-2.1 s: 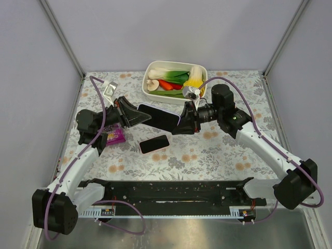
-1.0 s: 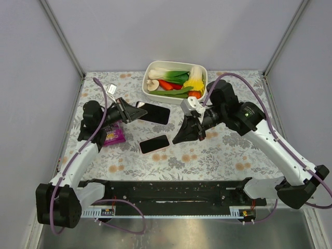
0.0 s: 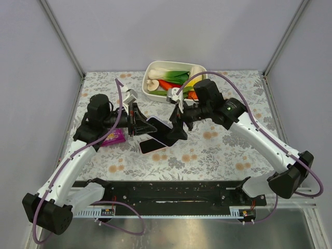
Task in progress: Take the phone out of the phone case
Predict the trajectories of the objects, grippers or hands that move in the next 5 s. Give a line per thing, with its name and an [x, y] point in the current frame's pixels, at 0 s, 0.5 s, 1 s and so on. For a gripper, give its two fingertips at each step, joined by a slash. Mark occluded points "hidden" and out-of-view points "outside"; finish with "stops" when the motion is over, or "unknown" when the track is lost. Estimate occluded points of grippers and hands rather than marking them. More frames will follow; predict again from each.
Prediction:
black phone: [162, 131] [162, 131] [163, 133] [164, 133] [164, 134] [164, 134] [164, 133] [164, 131] [166, 131] [169, 131] [170, 130]
lavender phone case: [162, 130] [162, 131] [163, 133] [164, 133] [164, 133] [164, 133] [165, 132] [165, 130] [167, 129] [169, 130] [171, 129]
left gripper: [157, 130]/[155, 129] [157, 130]/[155, 129] [157, 134]/[153, 120] [160, 126]/[159, 116] [162, 123]/[161, 116] [162, 122]/[162, 119] [162, 121]/[162, 119] [161, 119]/[161, 117] [162, 117]/[162, 116] [164, 116]/[165, 114] [164, 123]/[161, 116]
right gripper: [167, 137]/[170, 120] [166, 139]/[169, 131] [167, 142]/[169, 138] [170, 142]/[172, 138] [170, 142]/[172, 138] [170, 142]/[172, 138] [171, 141]/[173, 137] [172, 139]/[174, 134] [175, 138]/[176, 133] stops

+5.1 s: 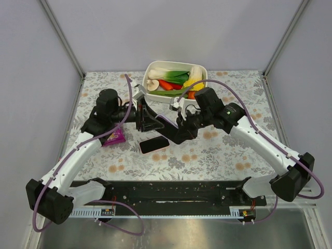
black phone: [170, 130] [168, 126] [166, 129] [165, 130] [166, 130] [169, 131] [170, 129] [165, 113] [162, 99] stops
lavender phone case: [171, 129] [169, 125] [167, 128] [165, 129] [166, 129] [169, 130] [170, 128] [166, 112] [162, 98] stops
left gripper: [164, 126]/[160, 117] [155, 131]/[153, 121] [148, 134]/[150, 122] [154, 132]/[153, 122] [156, 128]/[155, 124] [158, 130]/[157, 125] [161, 130]/[159, 118] [156, 107]/[156, 93] [148, 92]/[148, 84] [145, 90]/[146, 84] [147, 90]/[147, 86]
right gripper: [175, 140]/[177, 135] [173, 136]/[175, 133] [172, 140]/[174, 136] [171, 140]/[173, 136] [171, 140]/[173, 136] [174, 142]/[176, 138] [174, 139]/[176, 135] [168, 125]/[171, 122] [164, 113]/[167, 110] stops

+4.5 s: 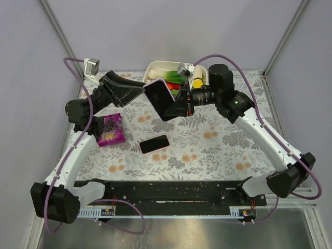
black phone: [161, 100] [161, 101] [162, 104] [162, 108] [163, 110] [166, 113] [168, 115] [170, 118] [172, 123] [177, 129] [181, 137]
lavender phone case: [161, 99] [161, 101] [162, 103] [163, 107] [164, 109] [166, 111] [169, 113] [171, 116] [173, 121] [178, 127] [182, 136]
left gripper: [145, 90]/[146, 84] [147, 90]/[147, 86] [146, 94]/[147, 90] [146, 98]/[147, 95] [147, 101]/[148, 98] [150, 101]/[152, 98] [154, 101]/[155, 98] [158, 102]/[159, 100] [163, 105]/[164, 103] [166, 112]/[167, 109] [168, 122]/[170, 119]
right gripper: [164, 114]/[167, 111] [163, 115]/[166, 112] [164, 117]/[167, 114] [166, 120]/[168, 117] [168, 122]/[170, 119] [171, 124]/[173, 121] [174, 126]/[176, 122] [176, 130]/[178, 126] [178, 135]/[180, 131] [183, 141]/[185, 137] [189, 149]/[191, 145]

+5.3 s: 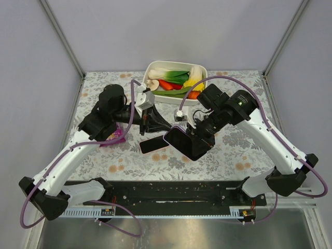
black phone: [184, 143] [179, 145] [169, 142] [161, 137] [159, 135] [158, 134] [158, 133] [157, 132] stops
lavender phone case: [185, 142] [180, 142] [171, 139] [163, 134] [160, 133] [160, 132] [159, 132] [158, 131] stops
left gripper: [170, 129]/[172, 126] [158, 140]/[168, 129] [147, 141]/[167, 127] [149, 130]/[162, 116] [153, 124]/[155, 108] [148, 127]/[149, 110] [145, 131]/[144, 112] [146, 137]/[142, 120] [143, 140]/[140, 122] [144, 139]/[140, 120] [146, 136]/[141, 118]
right gripper: [193, 155]/[195, 150] [189, 154]/[191, 150] [179, 151]/[181, 146] [170, 146]/[172, 141] [167, 144]/[169, 139] [166, 144]/[169, 139] [165, 143]/[168, 139] [165, 142]/[168, 138] stops

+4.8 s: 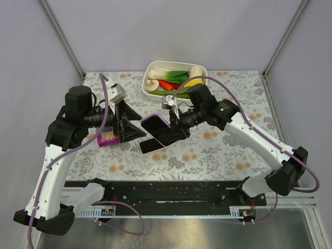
black phone: [158, 130] [158, 129] [158, 129] [159, 128] [160, 128] [161, 128] [161, 128] [159, 132] [159, 141] [161, 138] [161, 137]
lavender phone case: [158, 129] [158, 128] [159, 128] [160, 127] [160, 127] [162, 126] [161, 126] [159, 130] [161, 138] [163, 135] [163, 135]
left gripper: [146, 135]/[142, 118] [145, 137]/[141, 120] [147, 137]/[143, 120] [149, 136]/[145, 120] [153, 134]/[149, 119] [160, 127]/[155, 120] [160, 127]/[157, 124] [158, 131]/[157, 128] [158, 142]/[159, 138] [160, 139]/[161, 135] [160, 139]/[161, 135]
right gripper: [165, 141]/[168, 136] [165, 140]/[168, 136] [166, 140]/[168, 136] [166, 140]/[168, 135] [166, 140]/[168, 136] [166, 139]/[169, 135] [166, 138]/[169, 133] [169, 135]/[173, 123] [170, 128]/[174, 117] [169, 130]/[172, 119] [169, 132]/[172, 118]

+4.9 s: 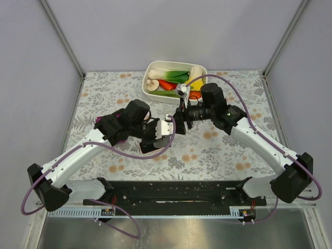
black phone: [161, 137] [161, 137] [161, 138] [156, 140] [154, 138] [153, 135] [154, 135] [153, 135] [153, 136] stops
lavender phone case: [163, 135] [163, 135] [163, 135] [166, 131] [175, 129] [186, 127] [200, 139] [205, 146] [207, 147] [207, 145] [208, 144]
left gripper: [160, 139]/[161, 135] [160, 139]/[161, 135] [160, 139]/[161, 135] [155, 142]/[156, 138] [153, 140]/[154, 136] [152, 137]/[153, 134] [152, 138]/[153, 134] [150, 138]/[151, 135] [150, 138]/[152, 135] [152, 138]/[153, 135] [153, 138]/[154, 136]
right gripper: [169, 132]/[172, 119] [168, 133]/[171, 117] [170, 131]/[171, 124] [170, 125]/[171, 123] [178, 122]/[179, 120] [188, 120]/[189, 118] [201, 132]/[202, 130] [207, 139]/[207, 137] [209, 139]/[209, 137] [213, 136]/[210, 135] [217, 134]/[211, 133]

